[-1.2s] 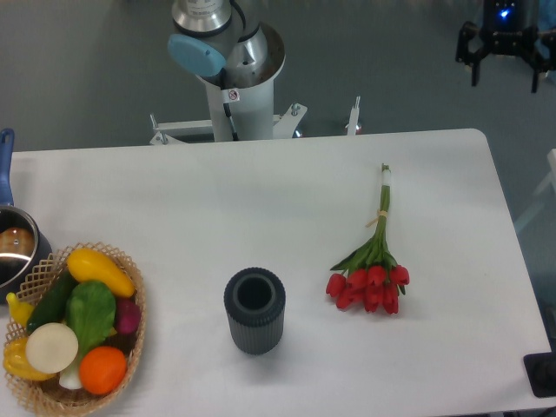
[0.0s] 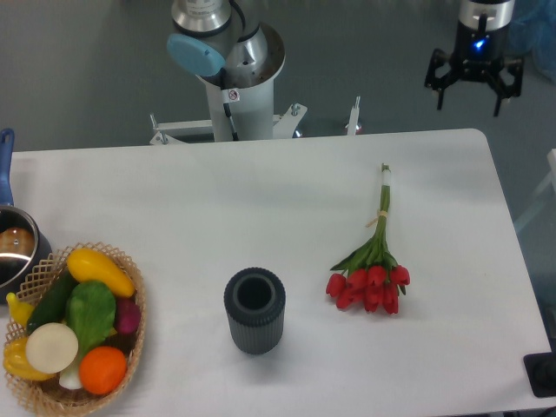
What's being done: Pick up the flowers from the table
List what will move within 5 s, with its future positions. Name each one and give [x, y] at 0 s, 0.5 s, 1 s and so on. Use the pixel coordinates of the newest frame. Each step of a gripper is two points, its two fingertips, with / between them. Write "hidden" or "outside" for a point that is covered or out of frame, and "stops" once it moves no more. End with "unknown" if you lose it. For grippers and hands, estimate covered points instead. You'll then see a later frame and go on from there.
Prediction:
bunch of red tulips: [372, 259] [372, 259] [372, 259] [372, 259] [372, 259] [372, 259] [372, 259] [372, 259] [376, 260] [392, 260] [411, 259]
gripper: [494, 112]/[442, 107] [456, 157]/[409, 147] [434, 194]/[390, 181] [422, 216]/[381, 202] [420, 230]/[378, 218] [411, 235]/[370, 222] [401, 239]/[372, 229] [398, 238]/[373, 229] [391, 237]/[377, 232] [391, 236]/[380, 232] [398, 234]/[389, 231]

